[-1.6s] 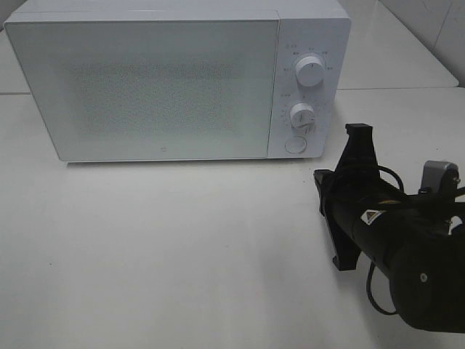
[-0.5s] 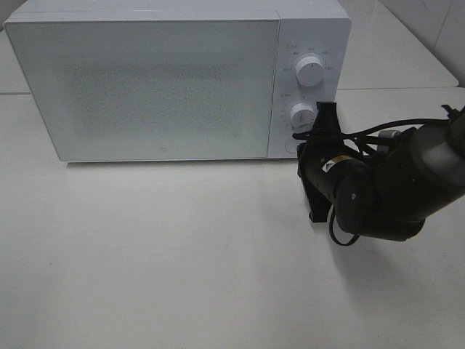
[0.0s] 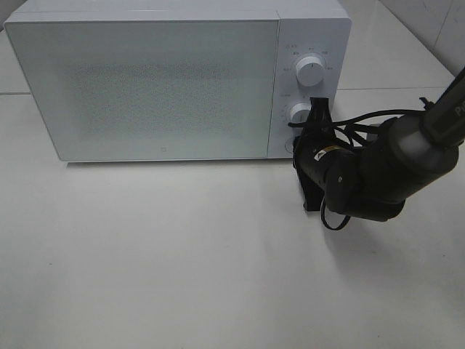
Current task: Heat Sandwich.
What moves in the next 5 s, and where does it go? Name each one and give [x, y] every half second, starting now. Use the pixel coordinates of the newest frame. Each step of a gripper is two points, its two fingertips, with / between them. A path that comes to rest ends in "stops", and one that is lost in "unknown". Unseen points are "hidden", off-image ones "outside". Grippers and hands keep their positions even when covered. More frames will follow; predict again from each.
white microwave door: [153, 90] [151, 97] [149, 103] [143, 113] [119, 135] [95, 157] [85, 166] stops
black robot gripper: [296, 144]/[296, 148] [295, 143]/[295, 148] [295, 142]/[295, 147] [294, 142]/[294, 146] [294, 142]/[294, 146] [293, 142]/[293, 146] [295, 143]/[295, 147] [294, 152]/[294, 157] [288, 166]/[290, 171] [295, 188]/[295, 193] [312, 218]/[307, 221]

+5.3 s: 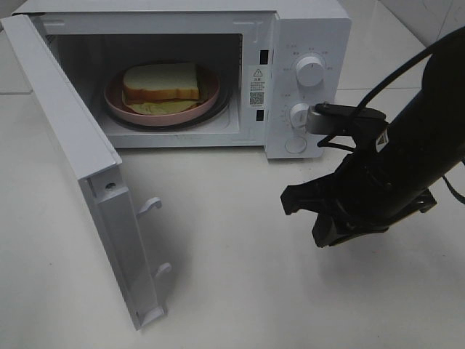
black robot gripper: [325, 244]/[318, 244] [350, 255]/[334, 257] [356, 263]/[333, 270] [374, 266]/[341, 275] [394, 282]/[339, 278] [378, 252]/[326, 247] [352, 209]/[301, 199] [318, 192]/[272, 181] [276, 179]/[239, 170] [244, 166]/[216, 159] [214, 158]/[192, 152]

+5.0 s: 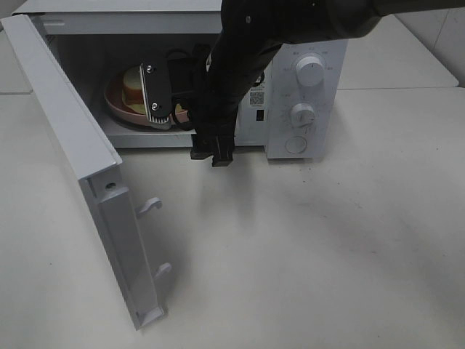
pink plate: [162, 95] [162, 95] [162, 95] [162, 95] [163, 95] [170, 93] [177, 90] [179, 94] [179, 102] [176, 103] [174, 107]
white bread sandwich: [161, 88] [161, 88] [161, 88] [161, 88] [163, 88] [171, 85] [180, 83] [183, 87] [183, 94] [181, 95] [181, 99]
black robot gripper: [214, 158]/[192, 152] [196, 145]/[179, 139] [187, 129]/[173, 137] [185, 112]/[176, 133] [185, 109]/[179, 131] [186, 112]/[181, 128] [186, 115]/[184, 124] [188, 121]/[187, 127] [192, 128]/[191, 134] [197, 131]/[195, 137] [205, 135]/[203, 141]

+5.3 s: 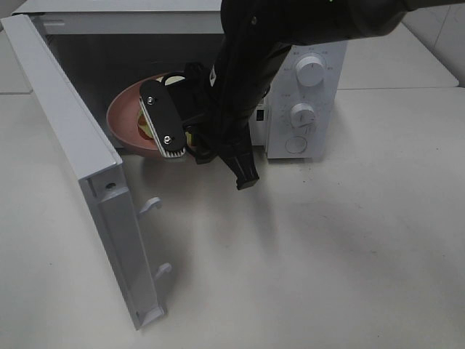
pink plate: [178, 116] [206, 127] [238, 142] [279, 164] [326, 182] [377, 191] [418, 188] [454, 195] [453, 201] [453, 207] [455, 214]
white bread sandwich: [185, 109] [214, 120] [248, 134] [290, 155] [337, 173] [389, 182] [429, 179] [461, 185] hidden hidden hidden
black robot gripper: [214, 144]/[211, 151] [250, 156]/[248, 163] [292, 173]/[290, 180] [345, 197]/[343, 204] [403, 218]/[401, 226] [456, 234]/[453, 242] [464, 236]/[462, 244] [461, 239]/[459, 246] [445, 237]/[442, 244] [429, 235]/[426, 241] [418, 232]/[415, 238]

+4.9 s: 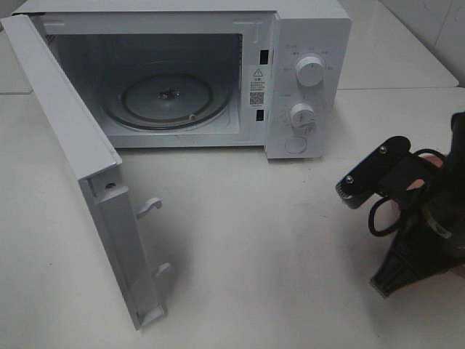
pink plate: [452, 212] [462, 217] [463, 220] [464, 222] stops
black robot gripper: [416, 233]/[413, 239] [426, 228]/[422, 234] [429, 228]/[425, 234] [432, 228]/[427, 234] [433, 229]/[427, 234] [436, 228]/[422, 237] [440, 227]/[415, 238] [442, 230]/[416, 234] outside outside outside

